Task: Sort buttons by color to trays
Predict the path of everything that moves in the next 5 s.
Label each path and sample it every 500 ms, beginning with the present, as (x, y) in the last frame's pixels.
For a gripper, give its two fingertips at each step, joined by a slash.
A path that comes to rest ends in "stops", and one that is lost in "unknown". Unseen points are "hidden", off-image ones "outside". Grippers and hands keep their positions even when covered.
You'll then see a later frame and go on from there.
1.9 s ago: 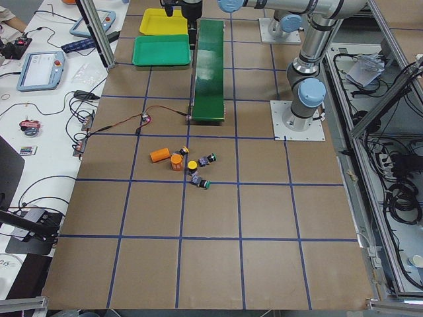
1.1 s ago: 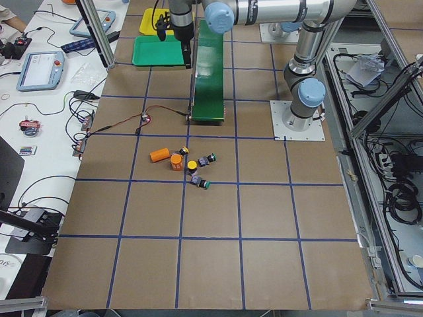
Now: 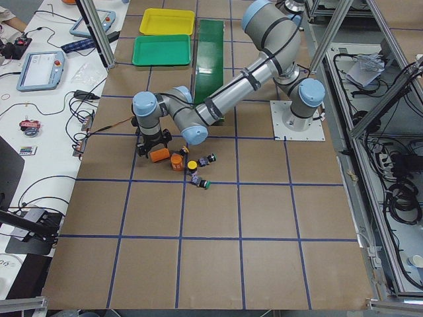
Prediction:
orange cylinder: (160, 155) (160, 155) (161, 155) (162, 155) (162, 155) (162, 154) (162, 153) (162, 152) (161, 151) (166, 144) (171, 137)
robot's left gripper: (148, 157)/(165, 148) (150, 164)/(167, 156) (157, 163)/(172, 152) (160, 162)/(173, 149) (156, 162)/(170, 149) (156, 161)/(170, 149) (155, 159)/(170, 147) (155, 158)/(170, 147) (155, 157)/(170, 146) (154, 153)/(168, 143) (163, 147)/(175, 134)

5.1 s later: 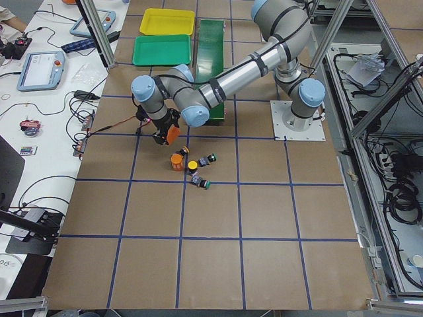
orange cylinder: (172, 135) (186, 118) (198, 106) (204, 104) (206, 102) (207, 99) (208, 96) hidden hidden hidden (208, 84)
robot's left gripper: (168, 143)/(177, 128) (191, 125)/(190, 109) (203, 108)/(201, 94) (207, 110)/(206, 96) (210, 107)/(209, 93) (209, 103)/(208, 89) (201, 110)/(199, 94) (178, 135)/(179, 117) (174, 164)/(176, 145) (173, 164)/(175, 145) (174, 163)/(175, 149)

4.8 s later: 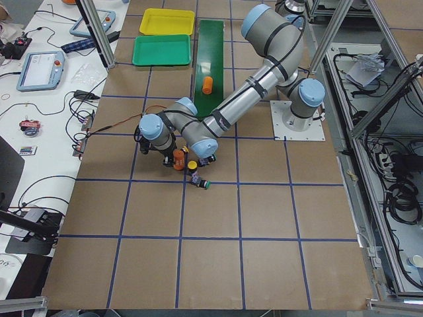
orange cylinder: (208, 85) (208, 83) (208, 80) (208, 78) (208, 75) (208, 73) (209, 70) (209, 67) (209, 64) hidden hidden
orange cylinder: (178, 160) (179, 161) (179, 162) (180, 157) (190, 137) (204, 111) (208, 101) (208, 98) (208, 94) (208, 90) (208, 85)
robot's left gripper: (174, 164)/(175, 146) (175, 167)/(176, 151) (178, 171)/(180, 153) (180, 163)/(180, 153) (185, 144)/(185, 134) (203, 110)/(203, 101) (207, 106)/(208, 98) (208, 105)/(209, 97) (209, 99)/(210, 85) (209, 93)/(209, 80) (205, 82)/(204, 67)

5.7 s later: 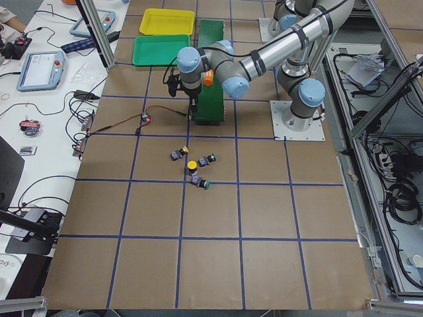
orange cylinder: hidden hidden (210, 50) (210, 49) (210, 47) (210, 44) (210, 42) hidden hidden (210, 36) (210, 35)
orange cylinder: (208, 78) (208, 75) (209, 72) (209, 69) (209, 68) hidden hidden hidden (209, 58) (209, 56) (210, 53)
yellow push button: (180, 153) (180, 153) (180, 153) (180, 153) (183, 145) (192, 123) (201, 101) (204, 96) (206, 94) hidden hidden
robot's left gripper: (196, 111)/(195, 94) (187, 148)/(182, 130) (182, 159)/(176, 144) (180, 160)/(174, 145) (182, 159)/(179, 151) (189, 139)/(189, 132) (198, 106)/(200, 100) (203, 99)/(205, 93) (197, 101)/(201, 87) (184, 132)/(185, 115) (186, 162)/(188, 143)

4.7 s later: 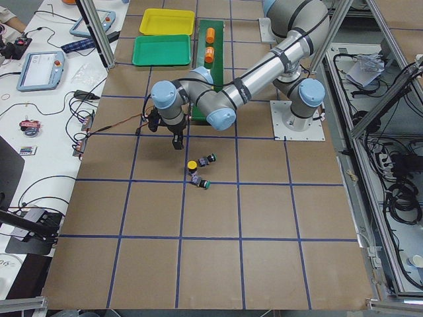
orange cylinder: (210, 36) (210, 34) (211, 32) (211, 29) (211, 28) (211, 26) (211, 24) (211, 22) (211, 20) (211, 18) (211, 16)
orange cylinder: (210, 55) (210, 52) (210, 50) (210, 48) (210, 46) (210, 44) (210, 42) (210, 39) (210, 37) (210, 35) (210, 33)
yellow push button: hidden (206, 85) (206, 84) (206, 81) (206, 79) (207, 77) (207, 74) (207, 72) hidden hidden (207, 64)
yellow push button: (192, 168) (192, 168) (192, 168) (193, 166) (195, 155) (199, 131) (204, 107) (205, 100) (205, 99) (205, 96) hidden
robot's left gripper: (182, 146)/(184, 128) (188, 167)/(192, 148) (192, 171)/(196, 154) (194, 171)/(197, 159) (196, 161)/(198, 155) (201, 119)/(201, 112) (209, 100)/(209, 94) (209, 101)/(208, 96) (208, 103)/(206, 92) (203, 112)/(200, 97) (204, 145)/(202, 127)

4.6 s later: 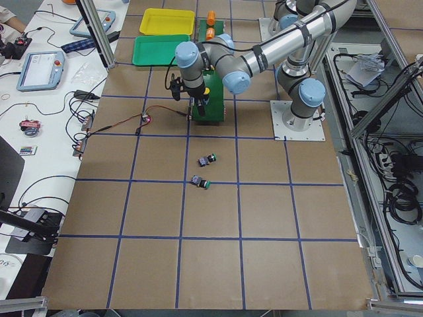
orange cylinder: (210, 35) (210, 33) (210, 31) (210, 29) (210, 28) (211, 26) (211, 24) (211, 22) (211, 20) (213, 19) (217, 19)
yellow push button: hidden (207, 64) (207, 62) (207, 60) hidden hidden hidden hidden hidden (184, 16) (181, 17)
yellow push button: (206, 95) hidden hidden (206, 87) (206, 84) (206, 82) (206, 79) (207, 76) (207, 73) (207, 70) (207, 68)
green push button: (208, 160) (208, 160) (208, 160) (207, 156) (204, 138) (202, 121) (202, 110) (204, 107) (207, 104) (209, 100) (209, 98)
robot's left gripper: (203, 117)/(199, 101) (204, 148)/(201, 131) (207, 167)/(202, 151) (208, 168)/(204, 156) (208, 157)/(206, 149) (198, 126)/(198, 119) (202, 114)/(203, 107) (207, 111)/(208, 103) (199, 118)/(200, 102) (200, 158)/(202, 140) (199, 185)/(203, 167)
robot's right gripper: outside outside (213, 4)/outside (206, 19)/(206, 10) (201, 38)/(202, 29) (201, 52)/(202, 42) (203, 57)/(204, 48) (205, 53)/(205, 48) (193, 33)/(194, 29) (179, 17)/(180, 13) (176, 20)/(176, 15)

